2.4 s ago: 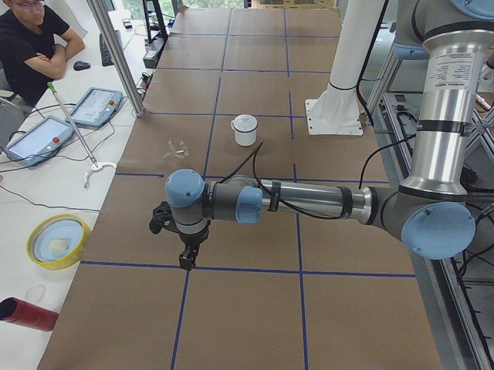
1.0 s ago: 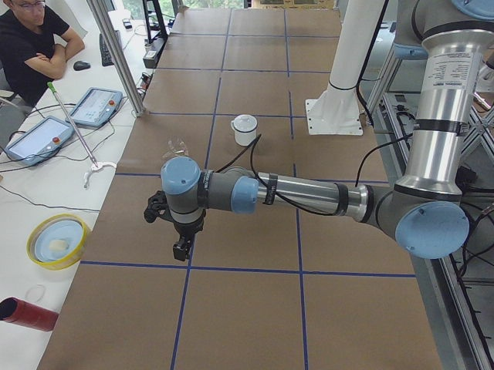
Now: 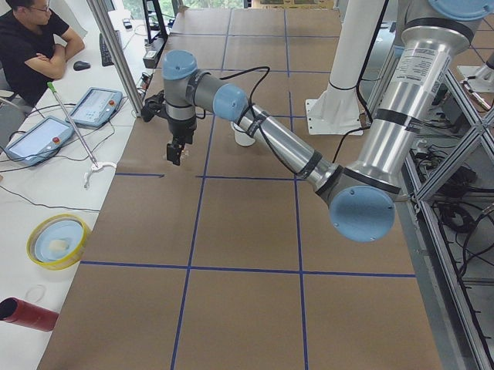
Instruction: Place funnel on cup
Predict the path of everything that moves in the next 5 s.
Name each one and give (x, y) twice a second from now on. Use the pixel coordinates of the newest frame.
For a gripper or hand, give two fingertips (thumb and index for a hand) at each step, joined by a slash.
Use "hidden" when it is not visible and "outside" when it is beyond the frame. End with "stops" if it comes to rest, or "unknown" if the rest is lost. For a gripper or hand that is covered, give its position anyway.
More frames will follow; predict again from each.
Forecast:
white round lid: hidden hidden (245, 123) (245, 123) (245, 123) (245, 123) (245, 123) (244, 120) (244, 113) (232, 126) (234, 140)
robot's left gripper: (181, 153)/(192, 135) (202, 126)/(211, 111) (231, 121)/(234, 107) (246, 121)/(247, 108) (245, 123)/(246, 111) (245, 123)/(246, 114) (245, 121)/(246, 116) (246, 117)/(246, 111) (237, 108)/(237, 103) (230, 121)/(231, 116) (234, 143)/(235, 137)

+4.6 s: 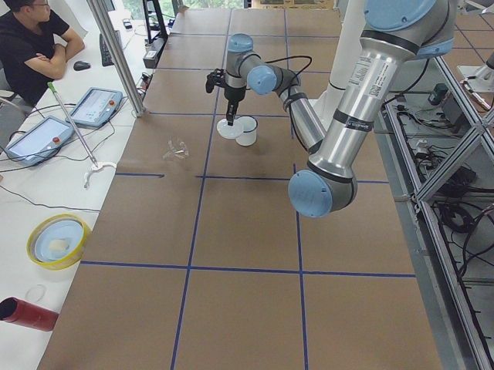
white round lid: (230, 128) (235, 142) (240, 156) (241, 162) stops
human hand on the right: (56, 45)/(59, 43) (55, 45)/(59, 43) (55, 45)/(59, 42) (46, 30)/(50, 25) (38, 15)/(42, 8) (37, 15)/(41, 8) (36, 14)/(41, 7) stops
robot's left gripper: (230, 125)/(232, 119) (235, 145)/(237, 139) (242, 156)/(243, 150) (241, 161)/(242, 156) (240, 161)/(243, 148) (229, 149)/(231, 134) (216, 137)/(211, 121) (198, 139)/(187, 123) (186, 140)/(174, 125) (182, 144)/(169, 128) (180, 146)/(168, 131)

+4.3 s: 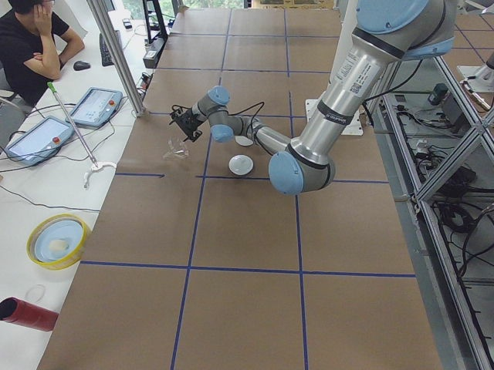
clear funnel: (177, 150) (177, 150) (177, 150) (176, 149) (174, 148) (172, 146) (171, 136) (174, 122) (196, 117) (217, 112) (236, 109)
robot's left gripper: (183, 141)/(171, 126) (181, 145)/(168, 130) (177, 144)/(169, 135) (173, 141)/(170, 137) (172, 140)/(170, 137) (170, 138)/(170, 137) (164, 125)/(164, 125) (169, 109)/(169, 109) (191, 101)/(191, 100) (215, 100)/(215, 99) (238, 99)/(238, 98)

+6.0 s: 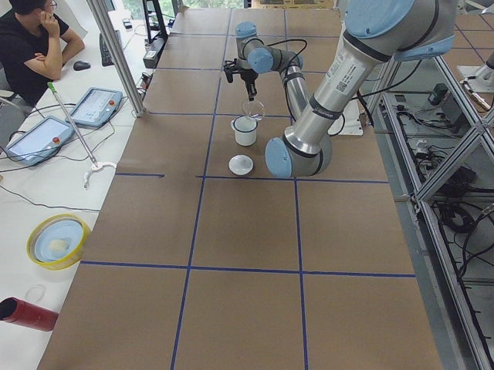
clear funnel: (253, 111) (250, 116) (248, 121) stops
robot's left gripper: (252, 101)/(252, 101) (251, 104)/(251, 103) (252, 107)/(250, 101) (253, 106)/(249, 93) (240, 98)/(240, 83) (208, 119)/(215, 103) (188, 171)/(196, 152) (197, 231)/(206, 207) (207, 276)/(215, 249) (216, 275)/(221, 247) (216, 271)/(221, 243)

